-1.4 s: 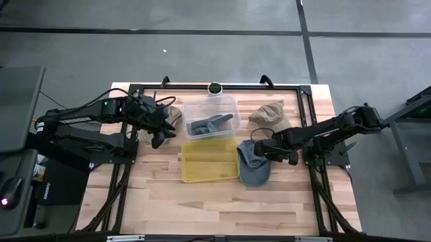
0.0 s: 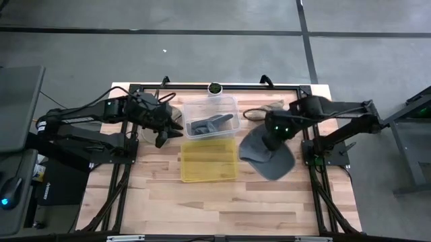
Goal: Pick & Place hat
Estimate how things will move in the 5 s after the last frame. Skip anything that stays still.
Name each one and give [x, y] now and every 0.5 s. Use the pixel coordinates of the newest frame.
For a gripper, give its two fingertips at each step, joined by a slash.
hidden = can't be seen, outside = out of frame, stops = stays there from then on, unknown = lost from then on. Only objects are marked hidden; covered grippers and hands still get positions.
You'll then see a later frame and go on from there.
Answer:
blue baseball cap: [267, 153] [257, 145] [240, 136] [231, 135] [222, 132] [216, 129] [214, 128] [212, 126] [212, 125] [211, 112] [211, 97]
robot's left gripper: [182, 130]/[183, 136] [203, 131]/[203, 136] [213, 124]/[213, 131] [215, 122]/[217, 128] [217, 126]/[219, 132] [216, 126]/[219, 132] [214, 125]/[217, 129] [215, 128]/[215, 128] [215, 128]/[215, 128] [216, 116]/[216, 116] [215, 103]/[215, 103]
robot's right gripper: [276, 138]/[277, 138] [262, 133]/[263, 133] [249, 125]/[249, 125] [240, 123]/[240, 123] [230, 120]/[230, 120] [221, 114]/[221, 114] [216, 111]/[216, 111] [217, 112]/[217, 112] [218, 110]/[219, 103] [248, 86]/[253, 76] [254, 95]/[259, 86]

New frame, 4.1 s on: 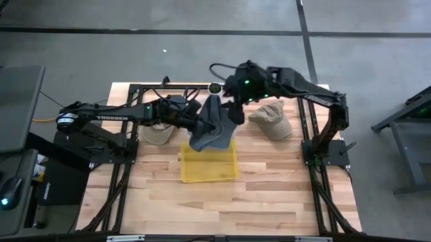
blue baseball cap: [212, 124] [211, 109] [210, 94] [210, 88] [210, 88] [210, 88] [209, 88] [209, 88] [210, 90] [212, 92] [214, 94]
robot's left gripper: [216, 128]/[216, 128] [215, 113]/[215, 113] [214, 100]/[214, 100] [213, 96]/[213, 96] [213, 95]/[213, 95] [213, 96]/[213, 96] [213, 96]/[213, 96] [213, 97]/[213, 97] [213, 97]/[214, 97] [205, 91]/[207, 93] [186, 90]/[187, 95]
robot's right gripper: [222, 106]/[224, 97] [253, 85]/[259, 76] [250, 99]/[254, 89] [224, 115]/[223, 102] [215, 112]/[216, 99] [211, 107]/[212, 95] [212, 108]/[212, 99] [213, 104]/[213, 102] [215, 108]/[215, 106] [222, 107]/[222, 106] [229, 106]/[229, 105]

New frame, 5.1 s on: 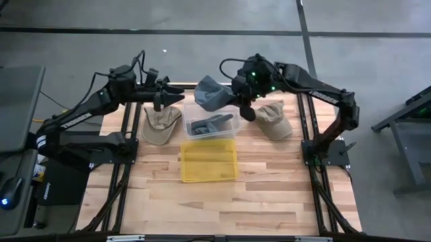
blue baseball cap: [215, 95] [208, 109] [202, 111] [202, 112] [204, 115] [206, 115] [205, 110] [205, 108] [207, 106] stops
clear plastic container: [211, 118] [211, 118] [211, 118] [211, 117] [211, 117] [211, 115] [209, 109] stops
folded blue-gray cap: [210, 124] [210, 124] [210, 124] [210, 124] [210, 123] [209, 122] [207, 116] stops
robot's right gripper: [227, 105]/[227, 103] [218, 110]/[217, 109] [211, 113]/[211, 112] [212, 118]/[212, 117] [214, 114]/[213, 113] [217, 118]/[216, 117] [213, 114]/[212, 111] [212, 114]/[211, 110] [210, 106]/[209, 101] [205, 104]/[205, 104] [201, 99]/[201, 99]

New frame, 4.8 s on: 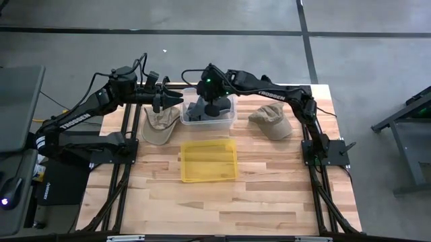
robot's left gripper: [183, 96]/[184, 100] [183, 96]/[184, 100] [183, 96]/[183, 101] [182, 98]/[183, 103] [182, 98]/[183, 103] [180, 102]/[182, 108] [179, 107]/[180, 114] [176, 108]/[176, 115] stops
robot's right gripper: [202, 98]/[202, 98] [199, 108]/[199, 108] [199, 112]/[199, 112] [207, 105]/[207, 105] [230, 95]/[230, 95] [242, 96]/[242, 96] [255, 83]/[255, 83] [269, 98]/[269, 98] [274, 116]/[274, 116] [274, 138]/[274, 138] [274, 141]/[274, 141]

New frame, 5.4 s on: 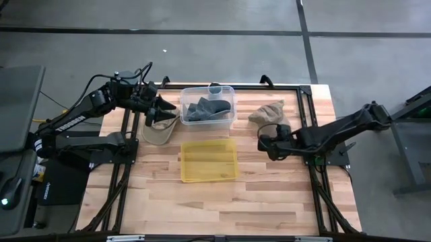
beige baseball cap: [271, 120] [271, 120] [271, 120] [272, 119] [272, 116] [270, 113] [269, 110] stops
robot's right gripper: [267, 145]/[267, 145] [275, 148]/[275, 148] [278, 146]/[281, 147] [278, 137]/[287, 141] [273, 131]/[282, 137] [274, 125]/[282, 130] [275, 125]/[277, 126] [275, 126]/[275, 126] [276, 125]/[276, 125] [269, 107]/[269, 107] [266, 102]/[273, 98]

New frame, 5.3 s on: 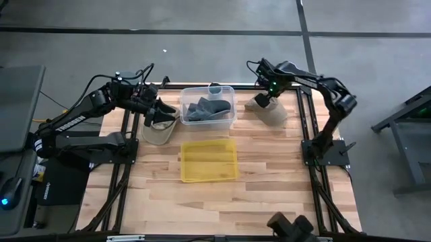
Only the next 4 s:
beige baseball cap: [267, 108] [267, 108] [267, 108] [266, 109] [267, 107] [266, 97] [257, 87] [248, 84] [239, 91]
robot's left gripper: [175, 112]/[175, 119] [175, 111]/[176, 117] [175, 111]/[176, 117] [175, 111]/[176, 117] [175, 111]/[176, 117] [175, 110]/[176, 116] [176, 103]/[178, 108] [186, 100]/[188, 103] [193, 95]/[194, 97]
robot's right gripper: [264, 104]/[274, 96] [263, 107]/[273, 100] [262, 108]/[268, 105] [264, 108]/[264, 108] [268, 104]/[268, 104] [269, 93]/[269, 93] [261, 86]/[261, 86] [252, 87]/[252, 87] [235, 96]/[235, 96]

